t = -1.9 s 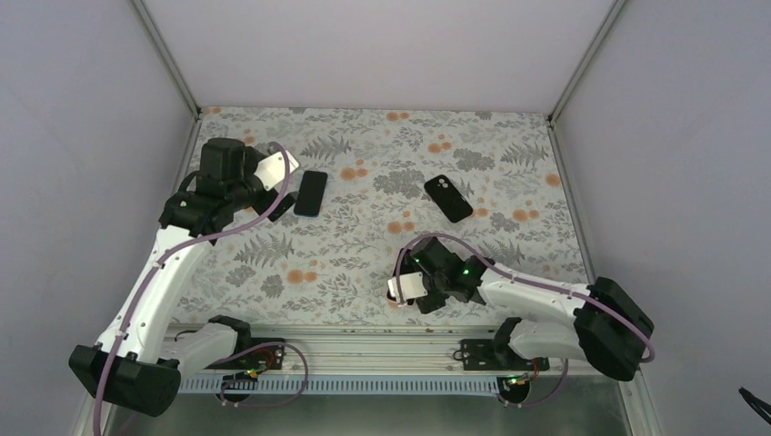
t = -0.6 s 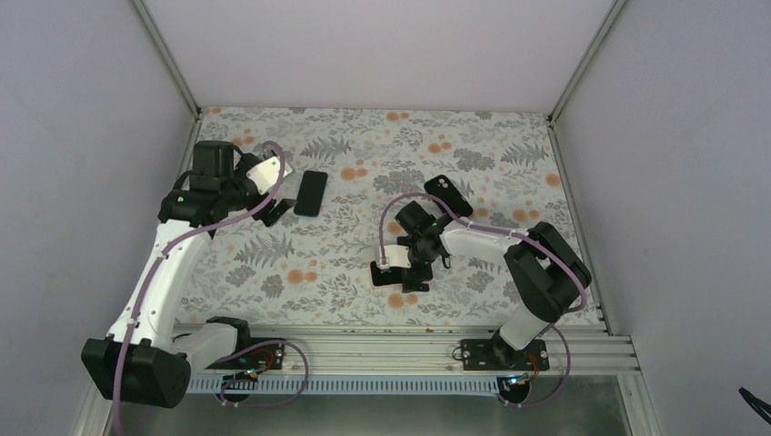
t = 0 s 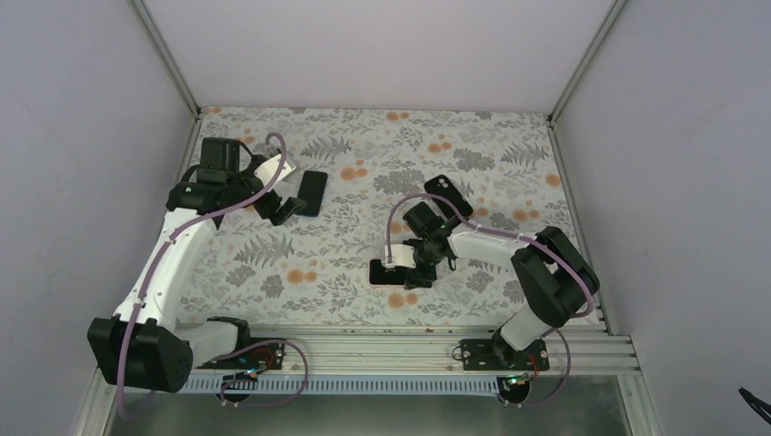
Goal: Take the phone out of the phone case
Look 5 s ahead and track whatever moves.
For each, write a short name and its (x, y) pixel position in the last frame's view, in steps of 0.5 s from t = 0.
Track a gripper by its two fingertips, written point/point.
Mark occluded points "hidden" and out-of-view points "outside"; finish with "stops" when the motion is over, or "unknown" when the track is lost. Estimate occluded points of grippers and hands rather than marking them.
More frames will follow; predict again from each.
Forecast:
black phone: (392, 272) (369, 232) (346, 200) (334, 189) (333, 186) (331, 184) (332, 183) (333, 181) (337, 193) (340, 196) (342, 197)
pink phone case: (392, 272) (369, 232) (346, 200) (334, 189) (333, 184) (331, 183) (332, 182) (333, 179) (337, 192) (340, 194) (342, 196)
robot's left gripper: (282, 172)/(304, 204) (316, 177)/(324, 199) (322, 186)/(327, 199) (324, 186)/(326, 190) (321, 184)/(322, 186) (317, 183)/(318, 185) (318, 182)/(318, 184) (318, 180)/(318, 182) (321, 185)/(321, 188) (327, 198)/(327, 201) (327, 196)/(327, 198)
robot's right gripper: (408, 285)/(406, 260) (383, 248)/(385, 218) (356, 216)/(361, 187) (343, 204)/(347, 174) (356, 201)/(362, 159) (369, 196)/(370, 164) (368, 187)/(371, 158) (370, 179)/(374, 154) (377, 163)/(382, 138) (387, 171)/(390, 144) (388, 199)/(388, 170)

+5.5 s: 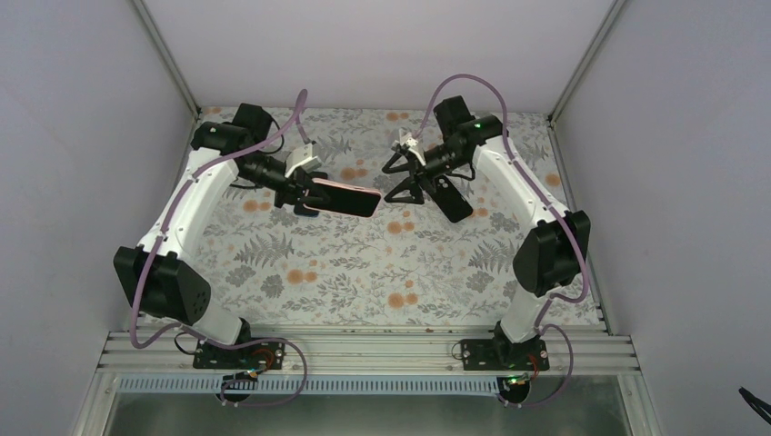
black phone: (345, 199) (344, 197) (343, 196) (343, 196) (343, 198) (343, 198) (343, 197) (343, 196) (341, 199) (334, 201) (337, 181)
pink phone case: (345, 198) (344, 196) (343, 195) (343, 195) (343, 196) (343, 196) (343, 196) (343, 195) (341, 198) (334, 200) (337, 180)
robot's left gripper: (329, 195)/(329, 198) (329, 194)/(329, 196) (328, 193)/(328, 195) (327, 193)/(328, 196) (327, 194)/(327, 197) (327, 194)/(328, 197) (328, 194)/(328, 196) (328, 195)/(328, 198) (329, 201)/(329, 204) (318, 195)/(319, 198) (312, 164)/(318, 181)
robot's right gripper: (386, 200)/(384, 172) (382, 197)/(381, 171) (381, 193)/(380, 166) (383, 189)/(383, 163) (384, 194)/(382, 168) (382, 194)/(380, 169) (380, 194)/(378, 169) (374, 190)/(377, 168) (362, 207)/(361, 174) (338, 201)/(334, 186) (336, 194)/(335, 192)

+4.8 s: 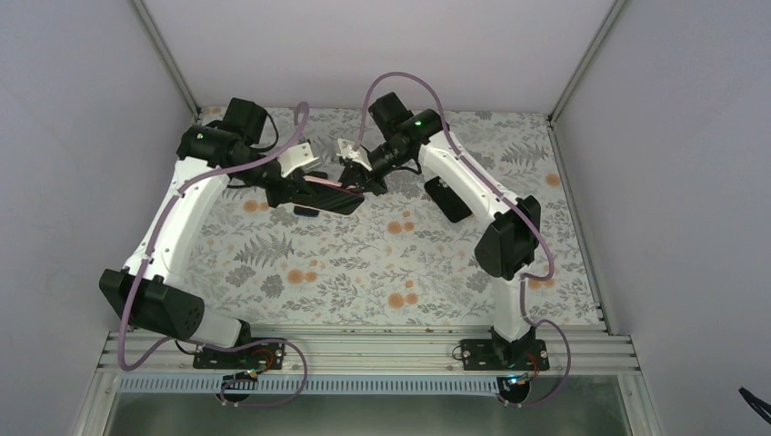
black phone: (329, 196) (353, 150) (352, 106) (337, 81) (342, 76) (329, 69) (324, 66) (325, 64) (326, 64) (277, 84) (230, 127)
pink phone case: (329, 195) (354, 149) (353, 106) (339, 81) (344, 76) (331, 69) (326, 66) (328, 64) (328, 64) (370, 101) (399, 149)
robot's left gripper: (315, 189)/(316, 192) (269, 106)/(298, 151) (315, 100)/(345, 133) (328, 98)/(357, 129) (328, 93)/(357, 119) (304, 86)/(337, 104) (306, 83)/(327, 90) (322, 88)/(331, 90) (326, 88)/(328, 88) (291, 92)/(294, 93) (230, 155)/(232, 156)
robot's right gripper: (336, 197)/(335, 195) (363, 155)/(364, 153) (354, 120)/(355, 120) (347, 100)/(349, 100) (349, 97)/(351, 96) (336, 89)/(338, 88) (329, 86)/(330, 85) (331, 87)/(332, 86) (331, 84)/(332, 84) (380, 88)/(381, 88) (402, 165)/(403, 164)

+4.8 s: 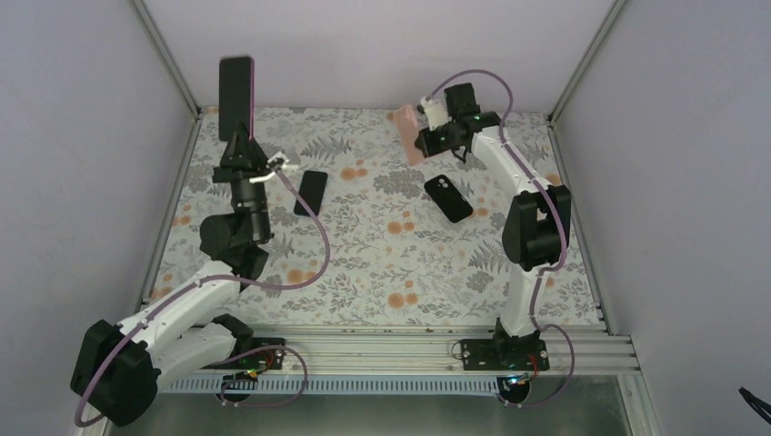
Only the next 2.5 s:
black phone: (235, 100) (221, 168) (236, 207) (244, 219) (251, 223) (252, 223)
pink phone case: (408, 134) (384, 173) (374, 188) (385, 202) (393, 206) (393, 206)
robot's left gripper: (239, 123)/(241, 124) (222, 181)/(223, 183) (238, 211)/(239, 212) (244, 213)/(247, 222) (253, 220)/(263, 250) (195, 140)/(238, 166)
robot's right gripper: (416, 145)/(418, 144) (391, 182)/(392, 181) (382, 195)/(383, 194) (395, 209)/(397, 208) (414, 209)/(439, 187) (502, 141)/(543, 135)

